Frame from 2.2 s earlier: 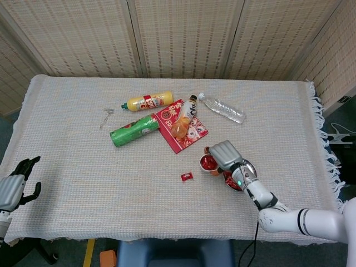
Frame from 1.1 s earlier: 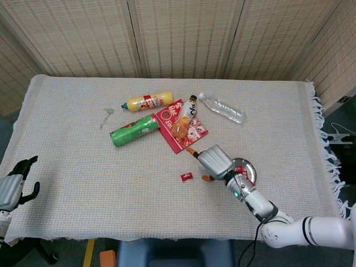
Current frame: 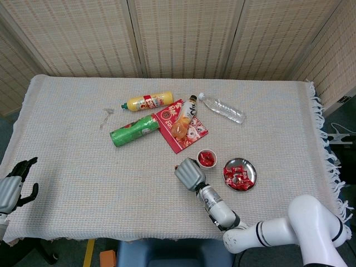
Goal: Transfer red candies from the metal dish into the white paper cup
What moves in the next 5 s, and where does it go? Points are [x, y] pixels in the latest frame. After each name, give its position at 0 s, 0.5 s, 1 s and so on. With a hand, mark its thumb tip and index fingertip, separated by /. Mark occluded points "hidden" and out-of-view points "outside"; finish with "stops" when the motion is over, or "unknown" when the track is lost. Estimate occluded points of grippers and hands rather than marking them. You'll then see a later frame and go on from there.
red wrapped candy: hidden hidden hidden hidden [187, 160] hidden [206, 159] stops
left robot hand: [36, 184]/[37, 157] [32, 181]/[38, 157] [29, 181]/[36, 157] [26, 181]/[36, 157] [29, 181]/[40, 158] [31, 180]/[41, 158] [35, 182]/[42, 158] [43, 184]/[45, 159] stops
right robot hand: [187, 178]/[177, 169] [187, 177]/[177, 170] [187, 177]/[179, 172] [186, 172]/[179, 167] [195, 159]/[189, 151] [206, 158]/[200, 146] [218, 163]/[212, 148] [236, 169]/[231, 155] [241, 173]/[237, 162] [238, 173]/[233, 163] [237, 173]/[232, 164]

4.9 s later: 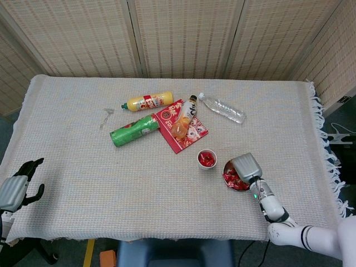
red wrapped candy: [235, 171] [236, 170] [229, 160] [217, 159] [209, 158] stops
red wrapped candy: hidden hidden [241, 173] hidden hidden [241, 173] [241, 173] [241, 173] [241, 173] [241, 173] [230, 162]
right robot hand: [236, 173]/[231, 165] [238, 171]/[234, 163] [233, 160]/[230, 154] [220, 160]/[217, 153] [215, 161]/[208, 145] [236, 170]/[227, 151] [245, 177]/[239, 162] [243, 176]/[238, 163] [242, 176]/[238, 164] [242, 175]/[238, 165] [231, 166]/[228, 156]

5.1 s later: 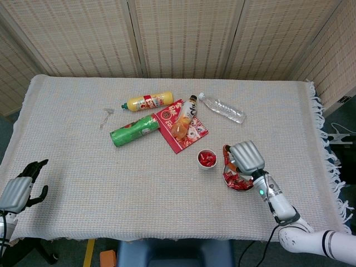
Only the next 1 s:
red wrapped candy: [227, 160] [206, 159] [208, 158]
right robot hand: [229, 164]/[225, 154] [209, 163]/[204, 154] [212, 162]/[203, 143]

